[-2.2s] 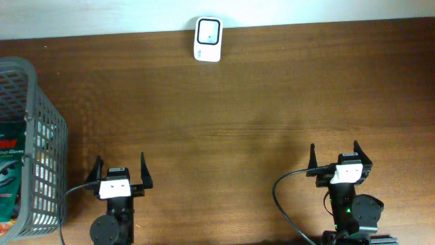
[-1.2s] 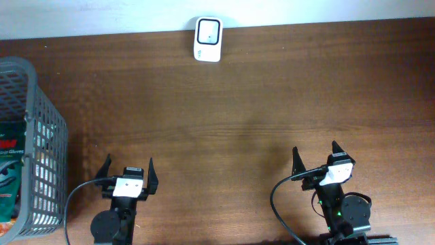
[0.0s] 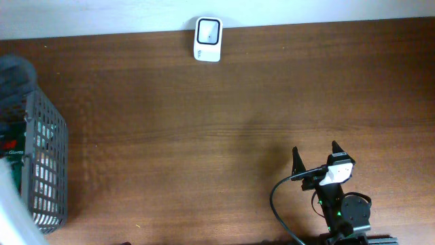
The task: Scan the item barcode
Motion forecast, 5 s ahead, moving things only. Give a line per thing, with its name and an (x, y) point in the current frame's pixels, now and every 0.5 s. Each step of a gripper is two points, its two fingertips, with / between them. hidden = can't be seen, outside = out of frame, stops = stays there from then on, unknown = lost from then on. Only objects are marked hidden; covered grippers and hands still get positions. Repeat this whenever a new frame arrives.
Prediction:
green 3M gloves package: (8, 171) (8, 171) (8, 171) hidden hidden (231, 127) (258, 125) (251, 131) stops
robot's left gripper: outside/(23, 68) outside outside/(30, 159) (6, 155)/(6, 155) (44, 45)/(44, 45) (260, 96)/(260, 96) (228, 112)/(244, 104) (7, 86)/(47, 71) outside/(30, 165) (44, 174)/(49, 173) outside

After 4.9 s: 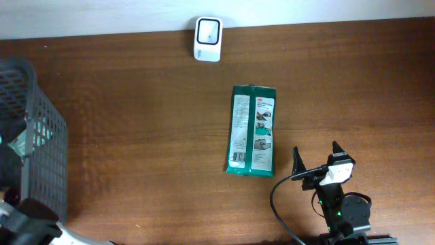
mint green wipes packet: (30, 139) (30, 139) (30, 139) (30, 139) (29, 140) (23, 113) (64, 90) (173, 134) stops
robot's left gripper: outside (159, 84)/(163, 84) (189, 112)/(218, 109) outside (29, 131)/(46, 120) (27, 125)/(27, 125) (138, 81)/(138, 81) (174, 128)/(188, 127) outside outside outside/(2, 192)

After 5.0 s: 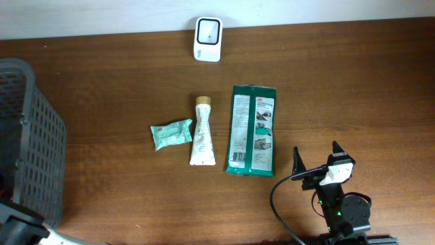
small jar with green lid: hidden hidden hidden (3, 197) hidden hidden (120, 114) (146, 123) (164, 104) (173, 104) (180, 106)
robot's left gripper: outside/(2, 192) outside outside outside outside/(10, 189) outside (112, 117)/(134, 109) (140, 127)/(155, 110) (167, 106)/(170, 87) (173, 114)/(174, 87) (125, 57)/(158, 41)

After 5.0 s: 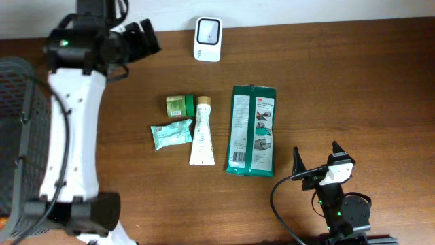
small orange packet: (2, 223) hidden hidden hidden hidden hidden (65, 84) hidden hidden (226, 135) (225, 135)
robot's left gripper: (125, 57)/(158, 41) outside outside outside (9, 189)/(9, 189) (18, 189)/(18, 189) (2, 89)/(2, 89) (205, 125)/(205, 125) (225, 126)/(241, 130) (246, 109)/(246, 109) (240, 116)/(240, 116)
robot's right gripper: (296, 148)/(331, 142) (296, 148)/(331, 142) (296, 148)/(331, 142) (296, 148)/(331, 142) (296, 148)/(331, 142) (296, 148)/(331, 142) (296, 148)/(331, 142) (296, 148)/(331, 142) (296, 148)/(331, 142) (286, 150)/(319, 138) (300, 133)/(307, 137)

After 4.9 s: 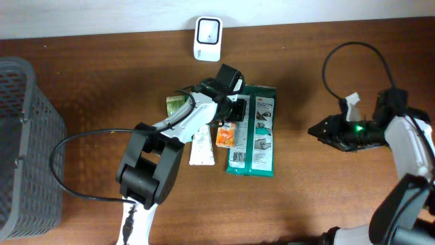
green 3M gloves package: (251, 131) (252, 133) (255, 131) (240, 131) (277, 93) (283, 63) (256, 44) (229, 25) (207, 10) (328, 69) (325, 127)
robot's left gripper: (239, 114)/(239, 114) (239, 121)/(239, 121) (238, 117)/(238, 117) (237, 117)/(237, 117) (139, 79)/(140, 79) (105, 87)/(141, 81) stops
robot's right gripper: (310, 132)/(317, 137) (257, 134)/(265, 137) (256, 130)/(259, 131) (242, 131)/(242, 131) (280, 99)/(280, 99) (290, 62)/(290, 63) (247, 23)/(248, 23) outside (198, 8)/(198, 8) (327, 68)/(328, 68) (333, 107)/(363, 117)

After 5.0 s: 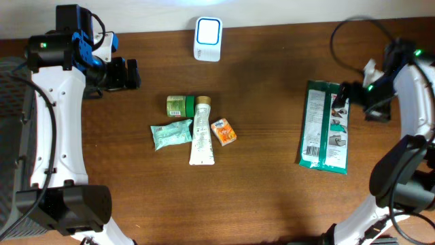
small orange packet: (224, 132) (224, 132) (225, 134) (229, 130) (231, 129) (233, 129) (234, 130) (230, 121) (224, 111) (224, 76) hidden
robot's right gripper: (333, 107)/(363, 117) (231, 123)/(231, 123) (216, 143)/(216, 143) (242, 134)/(242, 134) (216, 110)/(216, 110) (229, 127)/(231, 127) (238, 140)/(248, 139) (231, 119)/(231, 119) (240, 100)/(240, 100) (228, 52)/(228, 52) (216, 26)/(216, 26)

